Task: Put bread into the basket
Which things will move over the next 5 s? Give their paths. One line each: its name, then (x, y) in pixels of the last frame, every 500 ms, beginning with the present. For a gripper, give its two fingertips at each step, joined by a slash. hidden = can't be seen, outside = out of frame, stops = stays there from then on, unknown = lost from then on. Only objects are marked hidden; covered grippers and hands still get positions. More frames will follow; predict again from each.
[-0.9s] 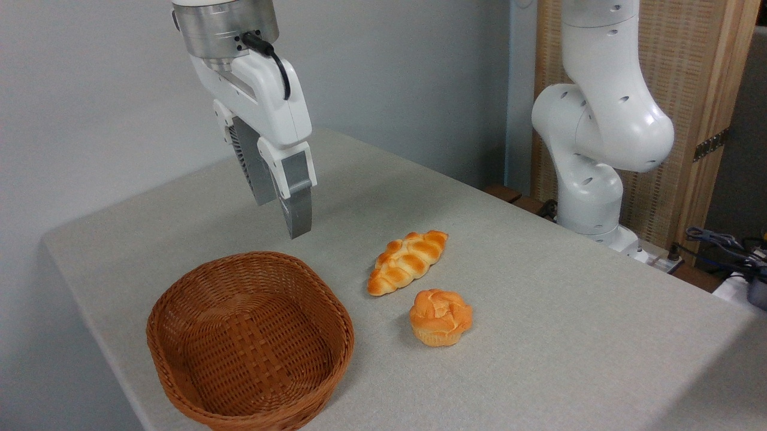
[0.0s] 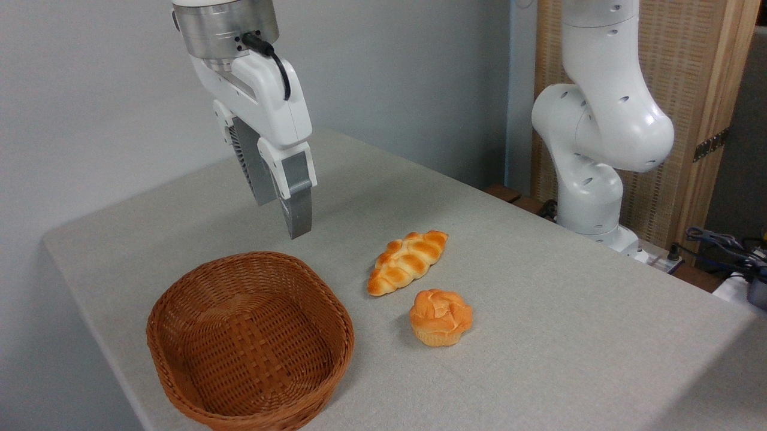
white gripper with gray fingers: (301, 235)/(267, 202) (298, 235)/(265, 202) (296, 225)/(262, 193) (292, 214)/(258, 183) (298, 229)/(264, 198) (304, 244)/(271, 213) (336, 255)/(305, 225) (376, 271)/(358, 235) (392, 303)/(404, 259) (419, 325)/(436, 278) (433, 337)/(450, 292)

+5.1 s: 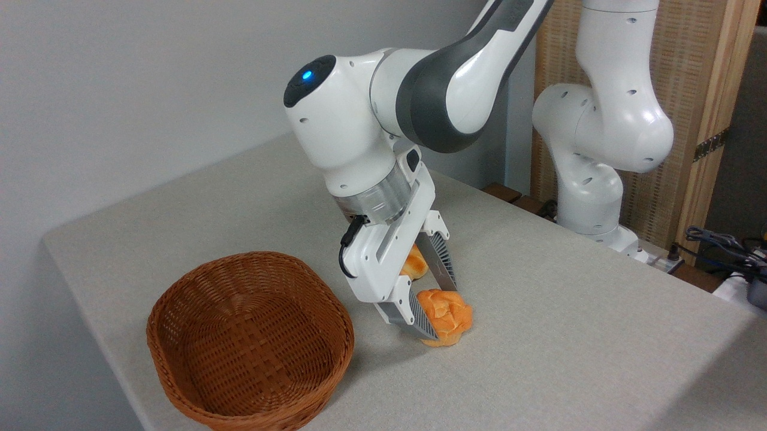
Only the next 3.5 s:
orange muffin-shaped bread: (441, 317) (441, 316) (436, 298) (380, 276) (308, 280) (260, 305) (248, 341) (248, 341)
white gripper with gray fingers: (435, 339)/(452, 295) (436, 335)/(451, 296) (431, 314)/(446, 275) (377, 284)/(383, 256) (311, 288)/(306, 261) (267, 315)/(255, 285) (268, 315)/(246, 279) (266, 271)/(237, 236)

